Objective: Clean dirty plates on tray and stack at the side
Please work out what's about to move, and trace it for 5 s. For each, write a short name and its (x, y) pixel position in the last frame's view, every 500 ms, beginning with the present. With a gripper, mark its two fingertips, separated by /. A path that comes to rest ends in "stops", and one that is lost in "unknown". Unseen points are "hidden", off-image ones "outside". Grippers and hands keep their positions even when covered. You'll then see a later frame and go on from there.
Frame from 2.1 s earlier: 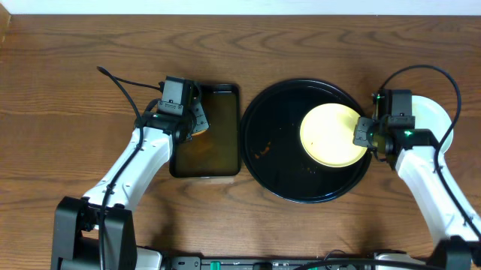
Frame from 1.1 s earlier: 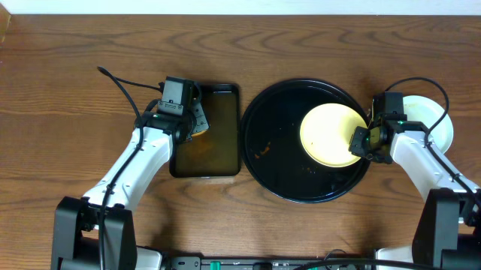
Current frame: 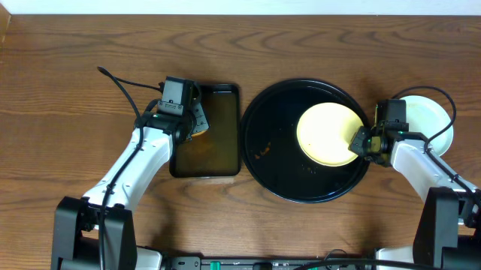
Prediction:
yellow plate: (330, 134) (329, 123) (340, 102) (323, 104) (334, 104) (370, 111) (418, 122) (419, 126) stops
green and yellow sponge: (195, 120) (195, 120) (195, 120) (195, 120) (195, 120) (195, 120) (195, 120) (194, 119) (191, 122) (187, 128) (187, 128)
robot's left gripper: (195, 119)/(197, 118) (195, 119)/(197, 119) (195, 119)/(197, 119) (195, 119)/(197, 118) (195, 119)/(197, 118) (195, 118)/(197, 118) (195, 118)/(197, 118) (195, 118)/(197, 118) (195, 119)/(197, 119) (183, 121)/(209, 125) (175, 120)/(204, 121)
robot's right gripper: (361, 146)/(361, 146) (364, 126)/(364, 126) (377, 99)/(377, 99) (362, 93)/(362, 93) (370, 97)/(370, 97) (411, 111)/(411, 111) (464, 146)/(464, 146) (433, 122)/(441, 129) (376, 120)/(386, 124) (352, 128)/(375, 131) (371, 112)/(402, 116)

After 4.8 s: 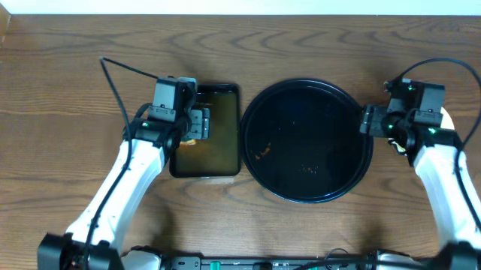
robot's left gripper: (178, 115)/(206, 118) (166, 130)/(197, 131) (158, 144)/(190, 145) (159, 145)/(190, 146) (159, 145)/(191, 146) (159, 145)/(191, 146) (159, 145)/(191, 146) (159, 145)/(191, 146) (159, 145)/(191, 146) (156, 147)/(188, 149) (131, 155)/(163, 152)
robot's right gripper: (361, 113)/(389, 117) (379, 125)/(413, 130) (377, 156)/(420, 165) (374, 168)/(417, 177) (392, 145)/(440, 154) (395, 142)/(445, 151) (369, 152)/(412, 156) stops

